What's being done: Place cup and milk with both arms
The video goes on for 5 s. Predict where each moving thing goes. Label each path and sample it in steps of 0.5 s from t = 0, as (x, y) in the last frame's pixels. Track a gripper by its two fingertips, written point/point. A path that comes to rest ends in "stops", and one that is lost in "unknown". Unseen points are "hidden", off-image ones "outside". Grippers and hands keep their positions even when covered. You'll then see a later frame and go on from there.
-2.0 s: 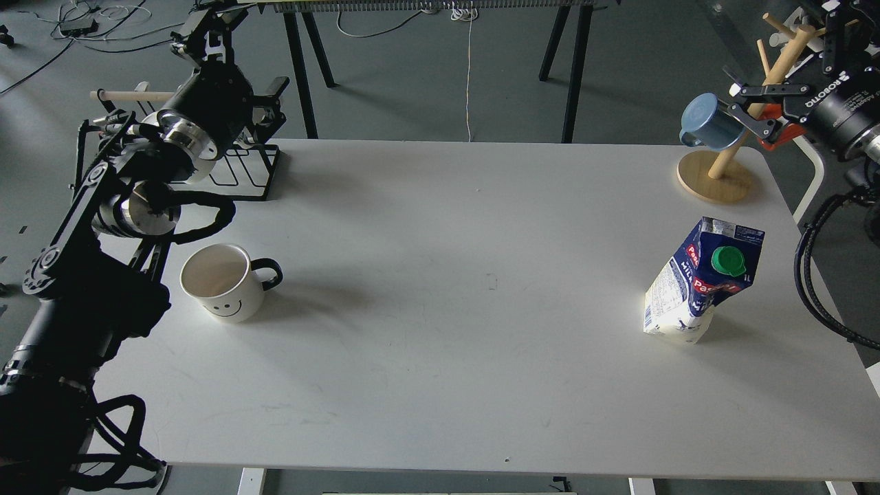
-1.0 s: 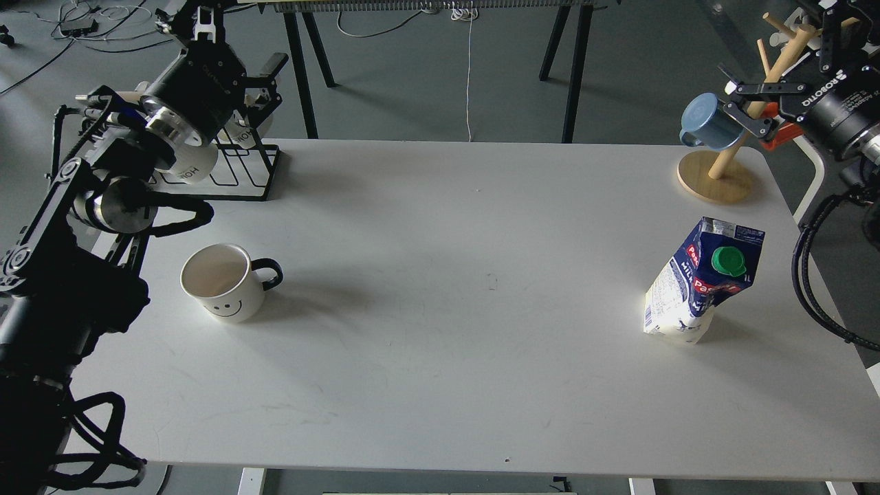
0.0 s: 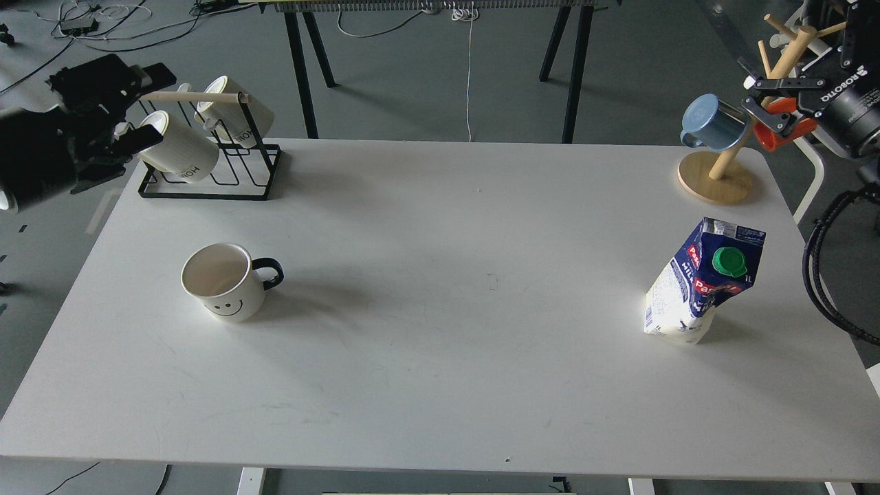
white smiley mug with black handle: (227, 283) (227, 283) (227, 283) (227, 283) (227, 283) (225, 284) (218, 286) (220, 284) (247, 256) (324, 219) (416, 251)
robot's left gripper: (167, 96)/(155, 151) (158, 227)/(104, 245) (179, 266)/(121, 268) (182, 277)/(124, 278) (186, 285)/(129, 289) (187, 288)/(133, 292) (189, 289)/(162, 290) (180, 286)/(179, 286) (194, 258)/(194, 258) (295, 201)/(294, 201) (385, 245)/(385, 245)
robot's right gripper: (812, 3)/(739, 65) (817, 7)/(744, 67) outside/(741, 60) outside/(737, 58) outside/(737, 58) outside/(736, 58) outside/(736, 60) outside/(737, 60) outside/(737, 59) outside/(752, 31) outside/(756, 19)

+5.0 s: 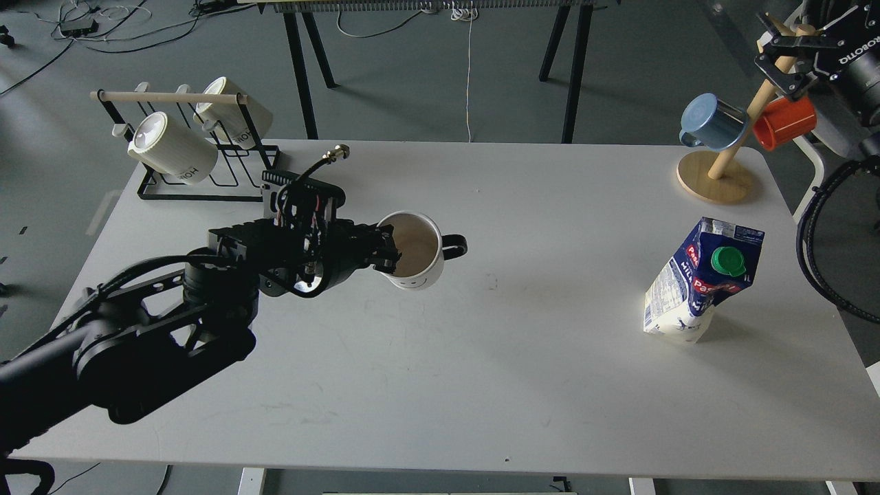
white smiley mug with black handle: (414, 250) (450, 268) (451, 273) stops
robot's left gripper: (383, 243)/(383, 243) (428, 256)/(426, 256) (431, 264)/(412, 256) (442, 265)/(391, 246) (403, 153)/(350, 161) (280, 71)/(281, 125) (230, 57)/(257, 117) (233, 71)/(258, 129) (239, 73)/(263, 131) stops
robot's right gripper: outside/(756, 19) outside/(760, 13) outside/(760, 14) outside/(760, 14) outside outside outside outside (861, 355)/(792, 371) (783, 347)/(718, 370) (757, 319)/(693, 341)

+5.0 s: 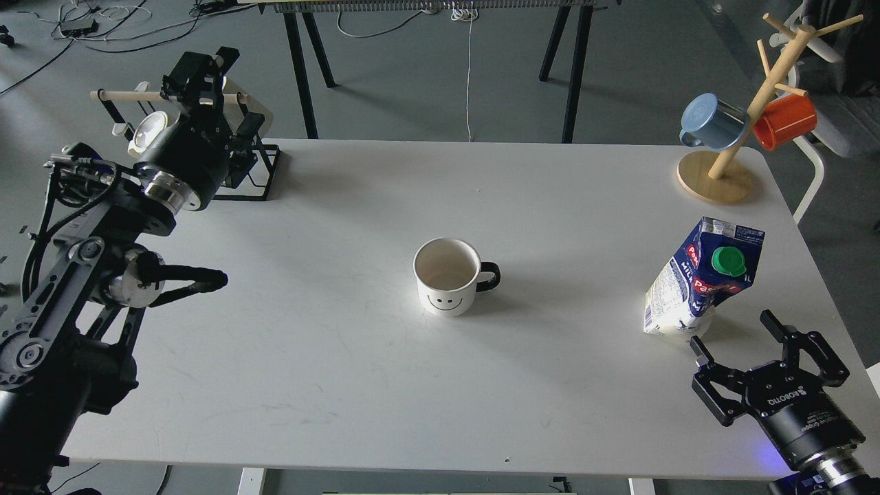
blue and white milk carton with green cap: (701, 279) (701, 279) (701, 279) (698, 276) (670, 274) (626, 257) (571, 252) (540, 268) (524, 274) (525, 277) (525, 282)
robot's right gripper: (758, 319)/(694, 341) (735, 315)/(671, 332) (714, 307)/(652, 323) (699, 291)/(655, 302) (675, 298)/(652, 304) (650, 268)/(625, 275) (576, 274)/(551, 283) (550, 289)/(526, 299) (537, 294)/(514, 306) (552, 293)/(500, 320) (548, 279)/(494, 308)

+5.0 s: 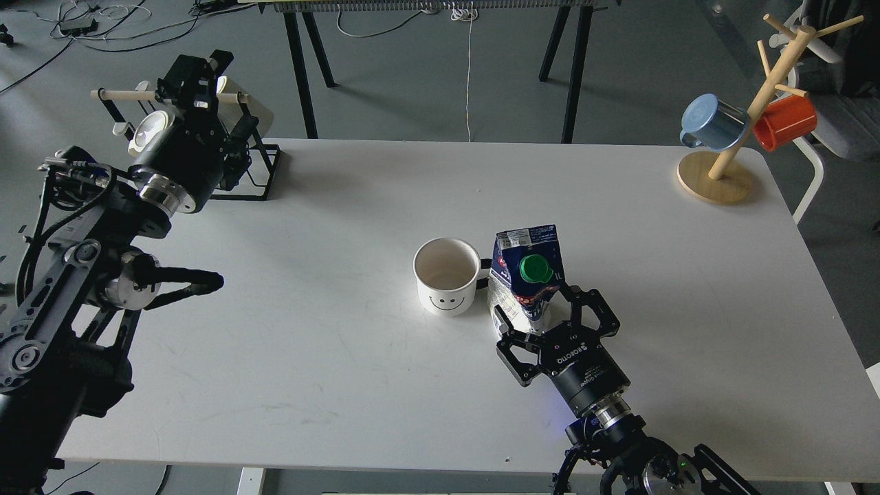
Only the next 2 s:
robot's left gripper: (236, 74)/(261, 133) (237, 75)/(262, 133) (238, 75)/(262, 133) (230, 56)/(257, 116) (260, 58)/(301, 116)
robot's right gripper: (549, 280)/(495, 309) (554, 266)/(498, 298) (577, 229)/(514, 273) (733, 96)/(653, 142) (788, 93)/(717, 135)

